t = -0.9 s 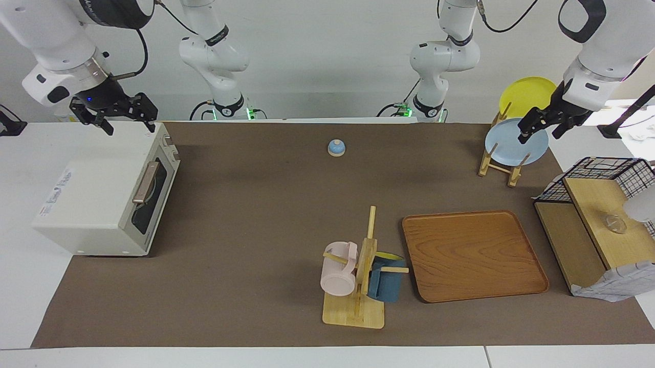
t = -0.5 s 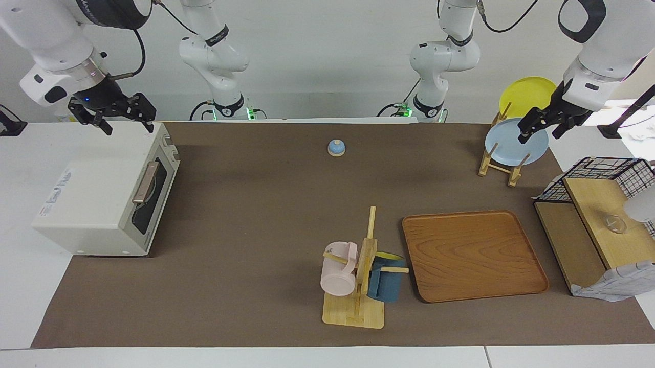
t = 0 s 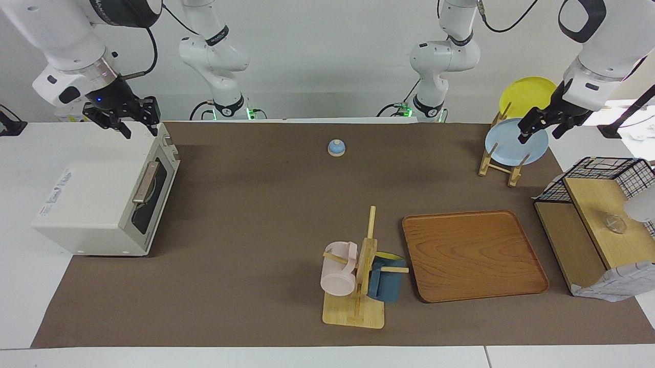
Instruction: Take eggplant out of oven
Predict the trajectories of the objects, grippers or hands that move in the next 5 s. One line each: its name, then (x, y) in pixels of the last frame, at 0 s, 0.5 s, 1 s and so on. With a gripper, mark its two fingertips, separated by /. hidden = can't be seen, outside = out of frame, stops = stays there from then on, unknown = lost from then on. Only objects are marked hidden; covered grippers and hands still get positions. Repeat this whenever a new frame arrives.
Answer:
toaster oven door: (152, 197) (152, 197) (152, 197) (157, 199) (178, 208) (185, 212) stops
pale green plate: hidden hidden hidden hidden (141, 195) (148, 195) (154, 195) (156, 196) (157, 198) (179, 197) (290, 191)
dark purple eggplant: hidden hidden hidden hidden hidden (152, 187) (158, 190) (160, 191) (160, 192) (182, 190) (290, 188)
robot's right gripper: (131, 138)/(154, 136) (144, 166)/(144, 166) (144, 178)/(144, 178) (150, 182)/(150, 182) (210, 223)/(210, 223) (214, 226)/(221, 226) (192, 188)/(212, 191) (183, 193)/(200, 195) (184, 194)/(190, 194) (207, 189)/(208, 189) (315, 193)/(315, 193)

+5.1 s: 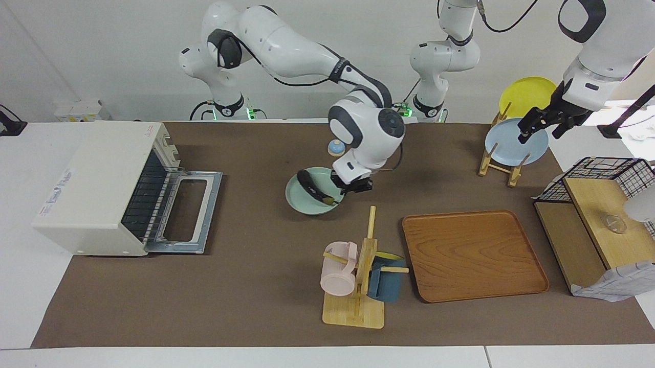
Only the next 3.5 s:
toaster oven door: (185, 212) (185, 212) (185, 212) (185, 212) (185, 212) (173, 205) (156, 199) (152, 197)
pale green plate: (314, 190) (339, 191) (345, 193) stops
dark purple eggplant: (313, 188) (340, 188) (349, 189) (349, 189) (349, 190) (367, 191) (447, 219) (477, 241)
robot's left gripper: (524, 141)/(555, 136) (519, 137)/(550, 132) (434, 159)/(460, 149) (344, 190)/(363, 177) (346, 195)/(353, 190) (354, 192)/(360, 188) (452, 221)/(459, 219) (476, 248)/(483, 247)
robot's right gripper: (339, 194)/(340, 194) (372, 200)/(378, 202) (299, 201)/(312, 205) (232, 221)/(232, 221) (216, 220)/(216, 220) (202, 209)/(203, 209) (148, 189)/(156, 189) (132, 164)/(163, 162)

